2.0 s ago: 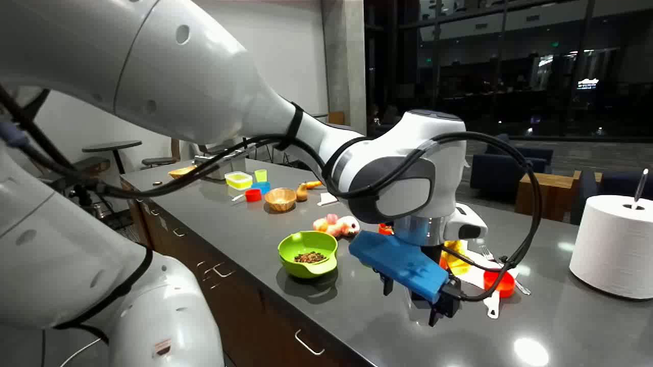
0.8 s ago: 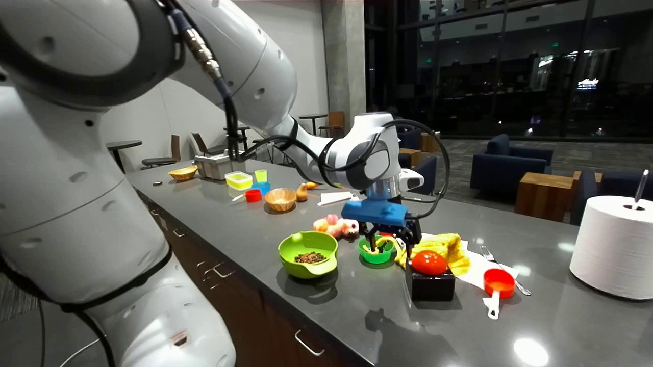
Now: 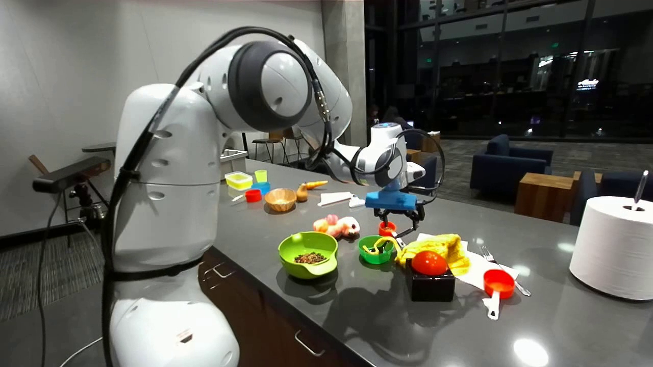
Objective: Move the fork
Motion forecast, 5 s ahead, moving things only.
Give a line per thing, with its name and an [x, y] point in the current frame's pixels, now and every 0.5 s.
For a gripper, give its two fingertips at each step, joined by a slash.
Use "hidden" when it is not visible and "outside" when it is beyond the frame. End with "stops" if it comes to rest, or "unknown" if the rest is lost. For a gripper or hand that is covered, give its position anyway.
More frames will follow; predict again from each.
gripper: [414, 228]/[387, 226] [414, 225]/[389, 222] [423, 230]/[399, 226] [428, 230]/[403, 226] [428, 236]/[404, 230] [423, 237]/[402, 230] [421, 239]/[401, 232] [421, 239]/[401, 232] [422, 239]/[404, 230] [419, 243]/[406, 233] [415, 245]/[410, 241]

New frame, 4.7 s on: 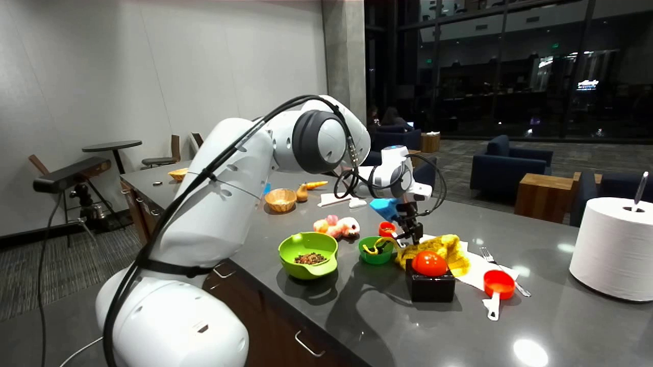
black serving fork: [392, 241] [390, 238] [387, 236] [385, 234] [383, 227] [380, 219] [378, 219] [376, 235] [371, 259] [365, 278] [360, 282]
gripper: [417, 244]/[408, 237] [412, 244]/[411, 243] [409, 241]/[409, 241] [409, 234]/[409, 233] [409, 223]/[409, 223] [406, 215]/[406, 215] [409, 208]/[409, 208] [406, 225]/[406, 225] [406, 254]/[406, 254] [401, 276]/[400, 276] [394, 287]/[394, 287]

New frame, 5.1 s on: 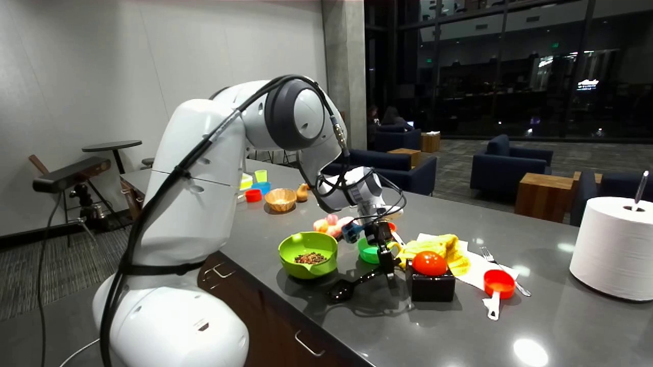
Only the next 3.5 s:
gripper: [394, 288]/[394, 288] [394, 288]/[393, 288] [394, 283]/[391, 282] [396, 277]/[392, 271] [395, 260]/[391, 247] [397, 251]/[393, 237] [396, 242]/[391, 228] [385, 227]/[377, 216]

